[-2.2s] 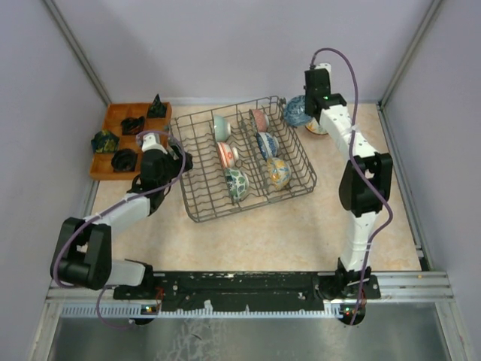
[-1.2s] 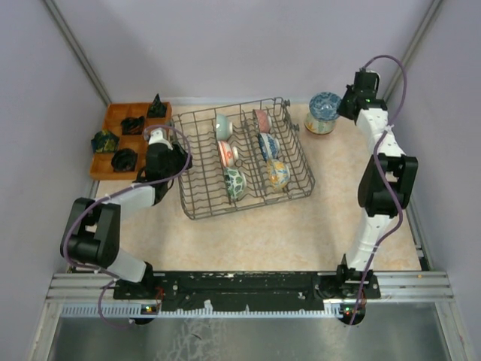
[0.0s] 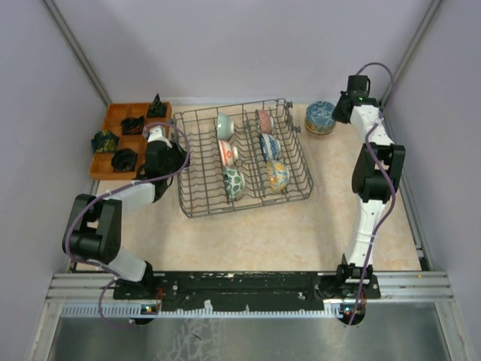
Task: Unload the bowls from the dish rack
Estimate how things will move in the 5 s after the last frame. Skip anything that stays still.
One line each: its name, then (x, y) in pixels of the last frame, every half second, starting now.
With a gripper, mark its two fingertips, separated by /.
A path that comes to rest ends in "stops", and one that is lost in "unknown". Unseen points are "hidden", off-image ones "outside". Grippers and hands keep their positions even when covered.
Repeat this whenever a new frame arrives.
robot's right gripper: (336, 119)/(337, 120) (334, 122)/(335, 123) (332, 120)/(335, 122) (331, 121)/(338, 124) (333, 109)/(343, 113) (284, 127)/(296, 126) (273, 149)/(286, 145) (278, 162)/(290, 157) (281, 167)/(289, 163) (286, 166)/(289, 165) (286, 167)/(287, 167)

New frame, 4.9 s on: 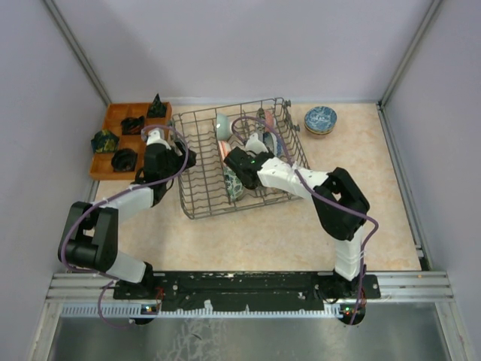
yellow and blue patterned bowl: hidden hidden hidden (318, 105) (323, 102) (322, 105) (323, 108) (323, 111) (320, 116) stops
robot's left gripper: (177, 161)/(195, 153) (176, 162)/(194, 154) (174, 162)/(193, 152) (168, 158)/(188, 149) stops
robot's right gripper: (286, 167)/(287, 167) (284, 164)/(284, 164) (298, 132)/(298, 132) (337, 107)/(338, 108) (341, 104)/(342, 104) (336, 110)/(337, 111) (338, 112)/(338, 112) (337, 116)/(338, 116) (334, 120)/(335, 120) (334, 120)/(337, 121) (337, 118)/(341, 121)

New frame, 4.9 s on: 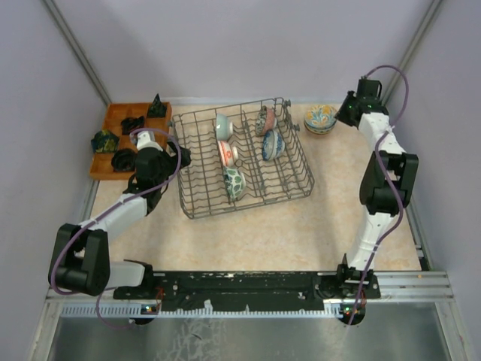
white bowl with blue rim and pattern: (273, 145) (273, 144) (273, 144) (273, 144) (273, 144) (273, 144) (273, 144) (272, 144) hidden hidden (321, 102)
robot's right gripper: (336, 117)/(340, 119) (319, 119)/(330, 122) (267, 119)/(280, 117) (267, 133)/(276, 129) (270, 134)/(279, 130) (275, 134)/(281, 131) (277, 134)/(280, 133) (281, 135)/(281, 135) (281, 136)/(282, 136) (287, 122)/(287, 122) (333, 105)/(333, 105)

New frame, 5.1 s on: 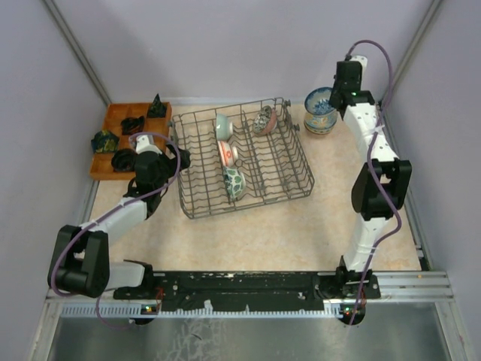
white bowl with blue rim and pattern: (321, 102) (316, 106) (319, 108) (320, 112) stops
robot's right gripper: (338, 101)/(339, 101) (332, 105)/(333, 105) (335, 108)/(336, 108) (335, 111)/(335, 111) (335, 114)/(335, 114) (334, 113)/(337, 115) (335, 116)/(339, 118) (338, 116)/(339, 117) (335, 118)/(343, 121) (299, 97)/(315, 98) (265, 105)/(279, 102)

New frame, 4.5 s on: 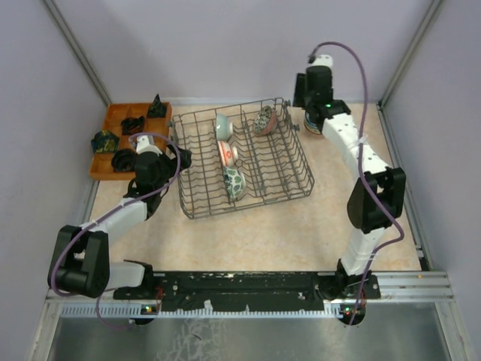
pink bowl with dark patterned interior: (265, 121) (265, 121) (265, 121) (265, 121) (265, 121) (264, 122) hidden hidden (292, 112) (343, 135) (354, 145)
robot's right gripper: (298, 97)/(314, 98) (265, 105)/(279, 102) (266, 117)/(278, 114) (265, 120)/(276, 118) (270, 122)/(275, 121) (274, 122)/(275, 122) (276, 123)/(277, 123) (281, 112)/(282, 112) (314, 110)/(316, 110) (366, 139)/(367, 140) (364, 158)/(364, 159)

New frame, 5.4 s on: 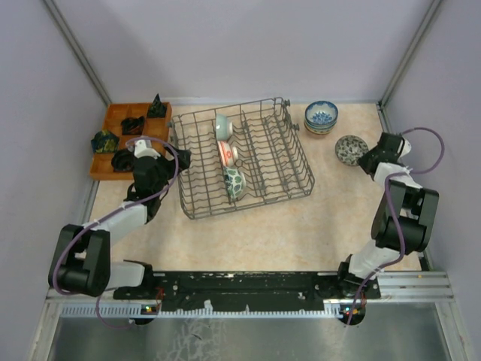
pink bowl with dark patterned interior: (352, 150) (353, 148) (355, 144) (356, 140) stops
robot's left gripper: (171, 161)/(189, 151) (173, 161)/(190, 151) (174, 161)/(191, 151) (174, 160)/(191, 150) (174, 160)/(191, 150) (172, 157)/(189, 147) (171, 160)/(188, 151) (170, 162)/(187, 153) (168, 162)/(186, 153) (163, 164)/(181, 153) (156, 168)/(173, 155)
robot's right gripper: (362, 162)/(362, 163) (363, 157)/(364, 158) (367, 151)/(367, 152) (367, 146)/(370, 150) (365, 149)/(372, 158) (347, 131)/(359, 139) (259, 149)/(275, 145) (225, 172)/(238, 164) (224, 179)/(233, 172) (230, 176)/(234, 172) (234, 172)/(235, 172)

